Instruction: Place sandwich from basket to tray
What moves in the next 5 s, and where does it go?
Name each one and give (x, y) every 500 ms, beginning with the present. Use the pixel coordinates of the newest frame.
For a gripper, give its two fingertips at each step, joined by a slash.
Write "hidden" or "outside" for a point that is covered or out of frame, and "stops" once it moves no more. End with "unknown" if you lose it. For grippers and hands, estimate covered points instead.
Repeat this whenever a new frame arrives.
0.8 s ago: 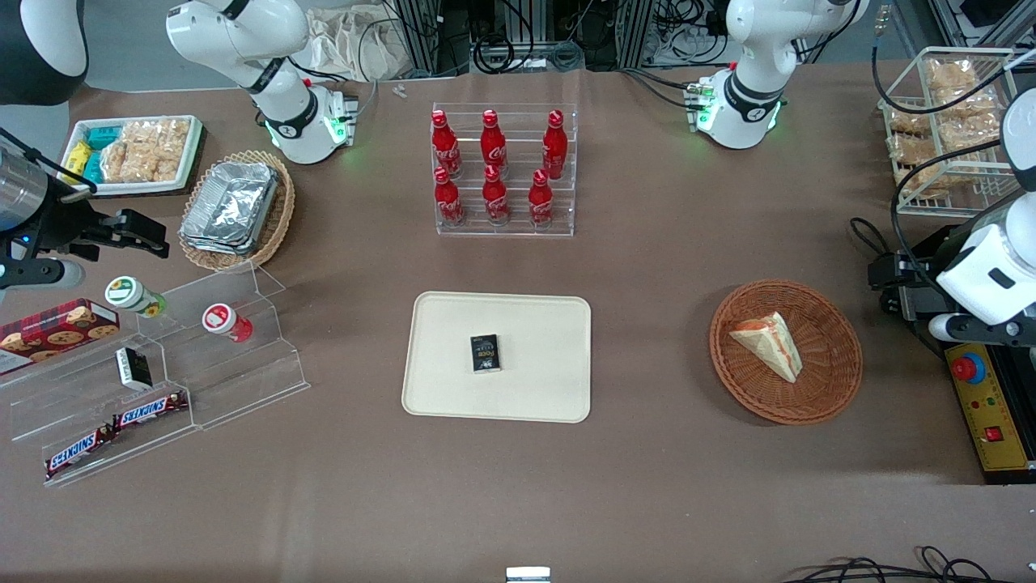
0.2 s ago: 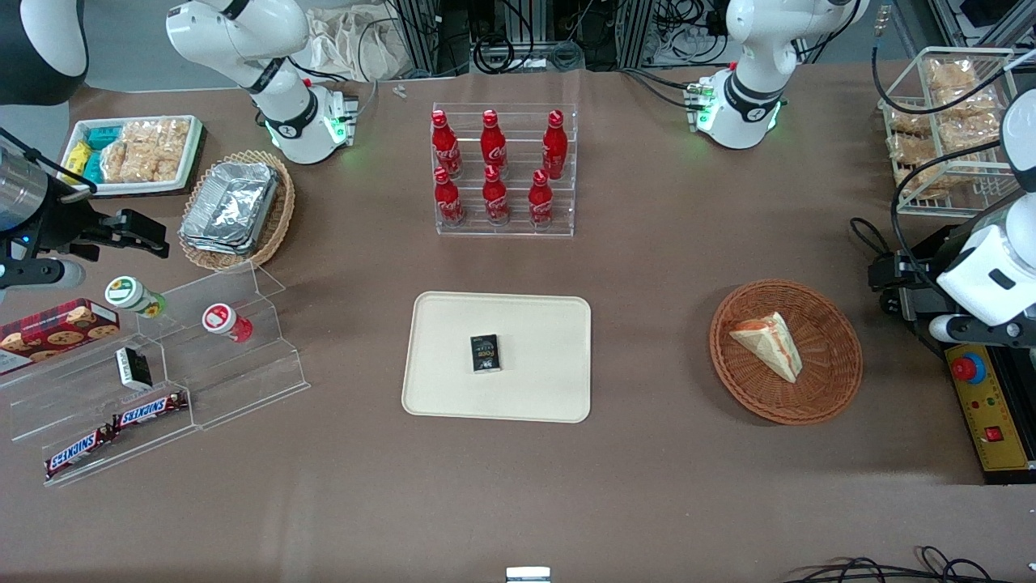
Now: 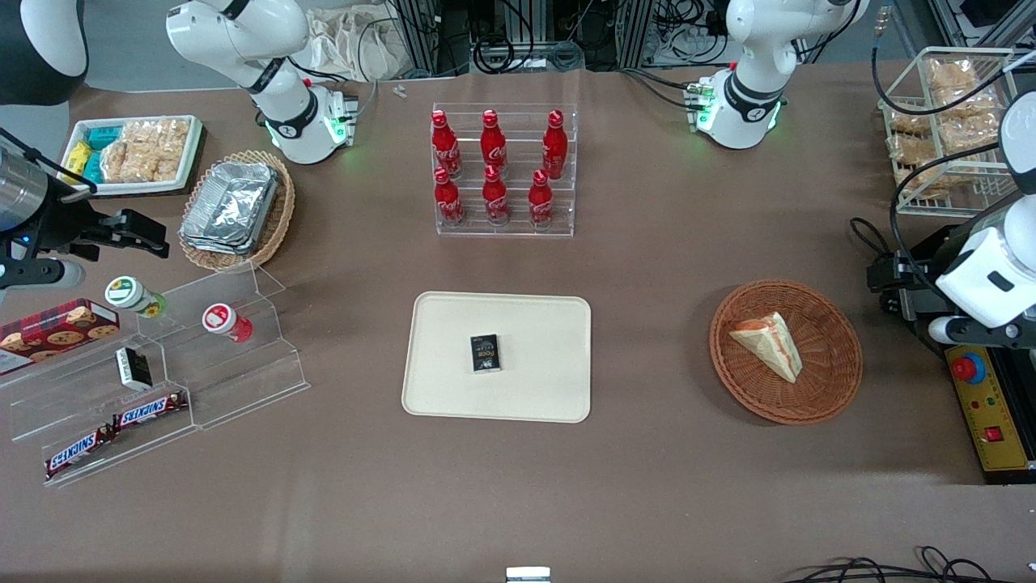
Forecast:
wrapped triangular sandwich: (771, 343) (771, 343) (771, 343) (771, 343) (771, 343) (771, 343) (779, 340) (801, 328) (796, 321) (748, 325) (641, 336)
gripper: (871, 293)/(939, 296) (843, 319)/(904, 317) (803, 337)/(852, 319) (782, 356)/(815, 326) (774, 365)/(800, 332) (766, 364)/(791, 333) (785, 352)/(795, 340) (803, 331)/(812, 325) (806, 328)/(815, 324) (753, 320)/(762, 318) (640, 334)/(649, 334)

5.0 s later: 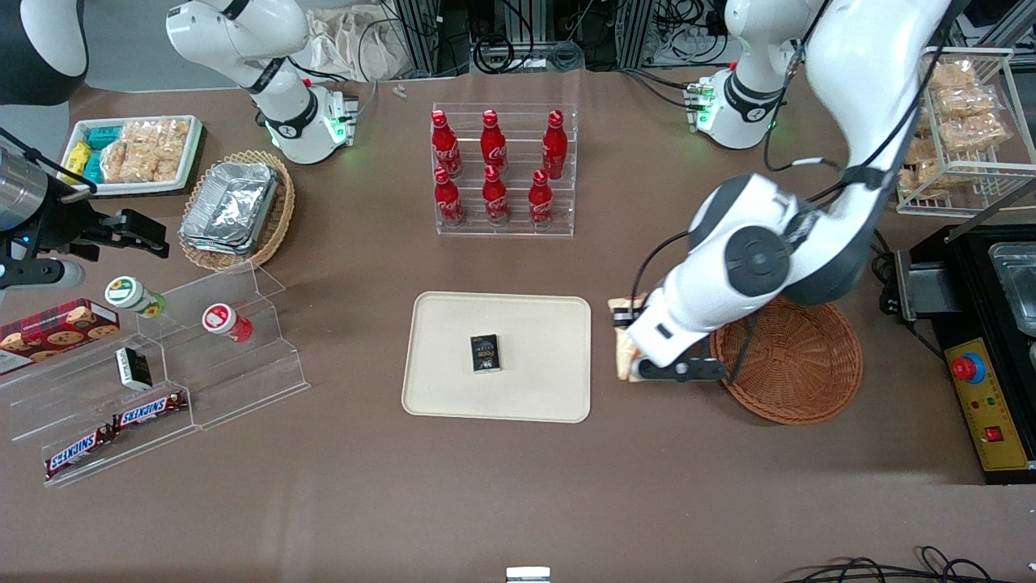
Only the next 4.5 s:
wrapped triangular sandwich: (633, 337) hidden hidden hidden hidden (568, 353) stops
gripper: (631, 336)/(640, 337) (583, 347)/(591, 348) (572, 356)/(578, 357) (563, 353)/(577, 355) (552, 352)/(589, 355) (565, 348)/(611, 348) (661, 347)/(716, 338) (762, 324)/(823, 308) (823, 312)/(888, 302) (862, 299)/(929, 291)

